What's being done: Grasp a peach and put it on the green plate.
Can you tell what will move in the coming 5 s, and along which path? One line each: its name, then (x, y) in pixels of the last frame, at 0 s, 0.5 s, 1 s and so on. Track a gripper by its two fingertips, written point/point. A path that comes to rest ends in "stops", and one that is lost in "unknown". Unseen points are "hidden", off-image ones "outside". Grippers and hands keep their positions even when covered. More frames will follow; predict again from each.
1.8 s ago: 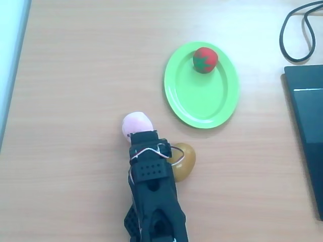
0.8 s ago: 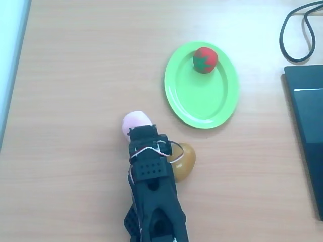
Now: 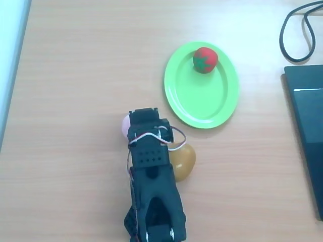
black robot gripper: (145, 122)/(146, 126) (143, 110)/(146, 131) (143, 106)/(147, 140) (143, 110)/(147, 145) (143, 111)/(146, 145) (142, 117)/(145, 142) (142, 123)/(144, 142) (142, 124)/(145, 142) (153, 107)/(154, 126) (164, 91)/(163, 109) (176, 80)/(173, 100)

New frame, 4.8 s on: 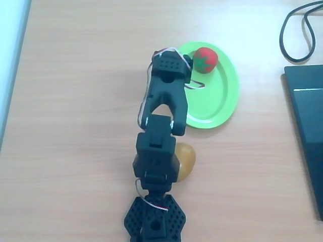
black robot gripper: (171, 81)/(169, 100) (183, 80)/(179, 99) (195, 79)/(190, 98) (202, 78)/(196, 98) (203, 75)/(195, 99) (198, 69)/(190, 98) (187, 61)/(181, 91) (164, 66)/(162, 98) (140, 74)/(143, 99) (138, 114)/(140, 124) (138, 111)/(139, 118)

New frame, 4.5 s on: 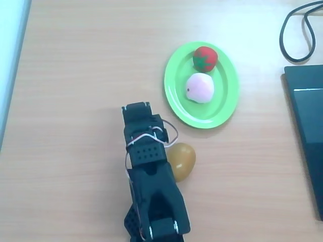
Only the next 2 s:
black robot gripper: (138, 114)/(140, 124) (138, 111)/(139, 118) (139, 113)/(140, 118) (146, 135)/(146, 139) (147, 144)/(148, 148)

